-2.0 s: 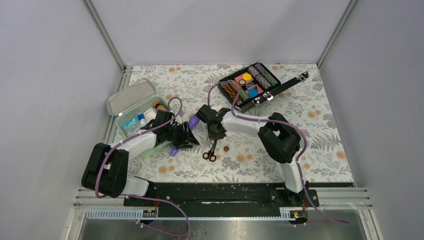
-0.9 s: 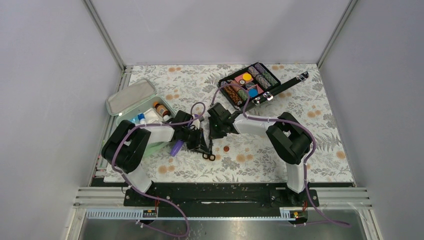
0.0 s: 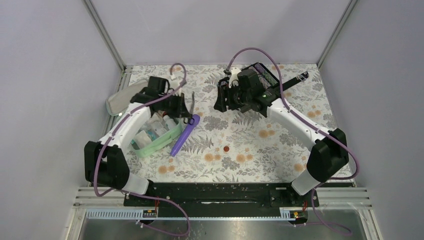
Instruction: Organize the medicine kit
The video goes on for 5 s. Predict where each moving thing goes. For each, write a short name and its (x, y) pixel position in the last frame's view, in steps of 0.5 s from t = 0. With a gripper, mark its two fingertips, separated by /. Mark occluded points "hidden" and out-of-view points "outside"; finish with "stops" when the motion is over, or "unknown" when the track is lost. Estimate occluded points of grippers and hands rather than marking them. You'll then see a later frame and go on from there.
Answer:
black-handled scissors: (191, 110) (144, 107) (138, 117) (137, 116) (128, 114) (125, 113) (127, 112) (127, 110) stops
mint green medicine case: (142, 118) (142, 118) (142, 118) (146, 112) (147, 107) (149, 104) (150, 106) stops
robot's left gripper: (189, 116)/(189, 116) (144, 111)/(145, 111) (139, 123)/(140, 123) (139, 123)/(140, 122) (132, 124)/(133, 124) (127, 118)/(128, 118) (130, 118)/(131, 117) (130, 116)/(130, 116) (127, 111)/(128, 111) stops
robot's right gripper: (215, 107)/(225, 104) (195, 114)/(205, 109) (175, 121)/(181, 118) (182, 107)/(182, 107) (185, 93)/(185, 93) (175, 95)/(175, 95) (172, 95)/(184, 90) (168, 106)/(177, 97) (146, 139)/(151, 124) (144, 140)/(149, 125) (148, 133)/(156, 120)

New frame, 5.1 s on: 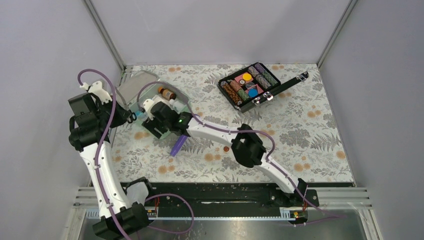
black-handled scissors: (125, 108) (129, 107) (131, 105) (132, 102) (133, 102) (125, 101) (110, 103) (104, 106) (106, 106) (108, 107) (116, 101)
mint green medicine case: (152, 104) (156, 102) (157, 101) (157, 100) (160, 98) (163, 97) (163, 97) (162, 96) (161, 93) (160, 90) (164, 91)
robot's left gripper: (128, 113)/(129, 113) (133, 113)/(134, 112) (136, 109)/(136, 108) (137, 105)/(138, 104) (137, 103)/(137, 103) (131, 104)/(132, 103) (114, 109)/(114, 109) (109, 111)/(109, 110) (113, 112)/(114, 111) (113, 113)/(113, 112) (119, 108)/(119, 108)
robot's right gripper: (154, 130)/(163, 118) (183, 109)/(194, 94) (165, 121)/(171, 105) (173, 122)/(178, 111) (196, 103)/(201, 94) (187, 103)/(194, 85) (165, 119)/(165, 101) (147, 117)/(146, 100) (149, 113)/(150, 105) (152, 103)/(152, 103) (166, 109)/(166, 109)

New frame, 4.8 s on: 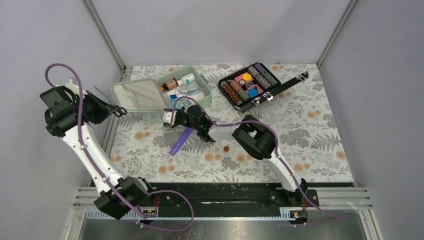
black-handled scissors: (111, 103) (122, 97) (117, 95) (130, 99) (136, 99) (141, 99) (142, 99) (144, 96) (150, 91) (158, 87) (160, 87)
mint green medicine case: (163, 91) (164, 91) (164, 91) (166, 91) (166, 91) (166, 91) (166, 91) (166, 91) (169, 90) (172, 89) (173, 89)
robot's left gripper: (115, 108)/(116, 107) (124, 102)/(124, 102) (119, 99)/(120, 99) (130, 103)/(130, 102) (142, 104)/(146, 98) (121, 97)/(130, 90) (117, 117)/(127, 109) (127, 106)/(128, 105) (142, 84)/(142, 83) (137, 93)/(137, 93) (139, 100)/(139, 100)
robot's right gripper: (164, 109)/(164, 109) (166, 109)/(166, 109) (166, 110)/(166, 110) (167, 110)/(167, 110) (167, 109)/(167, 109) (167, 108)/(167, 108) (167, 108)/(167, 108) (169, 113)/(172, 104) (205, 118)/(209, 103) (231, 145)/(229, 135) (229, 156)/(224, 149)

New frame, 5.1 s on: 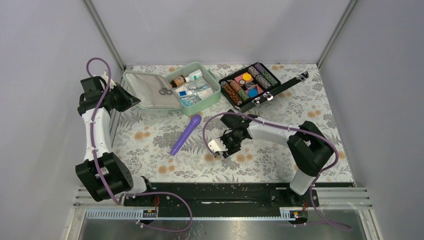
mint green medicine case: (173, 89) (173, 89) (173, 89) (174, 89) (176, 90) (178, 90) (177, 92) (177, 94) (182, 96) stops
purple microphone-shaped wand: (185, 135) (185, 135) (185, 135) (185, 135) (185, 135) (185, 135) (188, 136) (194, 140) (199, 144) (200, 144) (194, 140)
robot's left gripper: (139, 101)/(140, 100) (139, 102)/(140, 101) (139, 102)/(140, 102) (144, 101)/(144, 100) (148, 99)/(149, 99) (150, 101)/(150, 101) (147, 99)/(148, 99) (153, 75)/(154, 75) (170, 73)/(182, 73) (155, 98)/(169, 93) (162, 102)/(171, 96)
robot's right gripper: (228, 153)/(223, 146) (227, 151)/(224, 146) (226, 149)/(224, 145) (191, 106)/(191, 101) (160, 91)/(162, 87) (154, 99)/(158, 91) (165, 92)/(172, 82) (209, 101)/(217, 91) (216, 111)/(224, 100) (208, 108)/(218, 100) (199, 104)/(208, 96)

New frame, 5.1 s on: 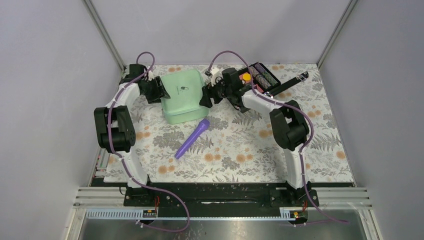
mint green medicine case: (184, 96) (180, 102) (184, 106) (189, 108) (190, 109) (191, 114) (193, 118) stops
purple microphone-shaped wand: (193, 139) (189, 140) (196, 149) (204, 159) (211, 170) (213, 176) (214, 181) stops
robot's left gripper: (162, 101)/(170, 97) (161, 92)/(168, 91) (177, 92)/(182, 93) (172, 81)/(182, 88) (172, 95)/(178, 99) (169, 111)/(174, 114) (168, 123)/(175, 130) (165, 123)/(169, 131) (167, 128)/(168, 134) (169, 126)/(170, 133) (169, 131)/(170, 135)
robot's right gripper: (199, 104)/(207, 97) (186, 126)/(191, 118) (191, 119)/(195, 109) (210, 123)/(209, 108) (205, 129)/(201, 115) (209, 123)/(209, 108) (218, 119)/(216, 103) (215, 129)/(210, 112) (217, 133)/(212, 118) stops

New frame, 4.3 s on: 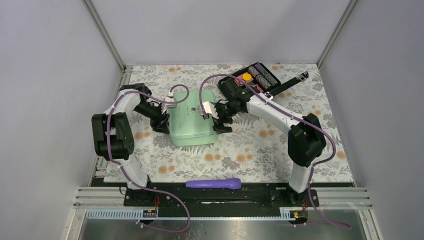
mint green medicine case: (193, 117) (193, 117) (193, 117) (189, 116) (188, 118) (185, 118) (181, 116) (180, 114) (179, 111) (176, 107) (182, 109)
robot's left gripper: (169, 126)/(170, 133) (169, 130)/(170, 136) (169, 133)/(169, 134) (160, 128)/(161, 129) (157, 131)/(158, 131) (158, 133)/(159, 134) (154, 138)/(155, 139) (162, 138)/(163, 139) (150, 136)/(151, 136) (141, 121)/(142, 122) (156, 111)/(156, 111)
robot's right gripper: (217, 134)/(213, 118) (216, 132)/(212, 117) (215, 131)/(212, 116) (215, 134)/(210, 119) (198, 137)/(191, 122) (183, 140)/(181, 127) (176, 132)/(176, 130) (180, 135)/(179, 122) (204, 119)/(197, 105) (188, 117)/(183, 110) (191, 130)/(190, 128)

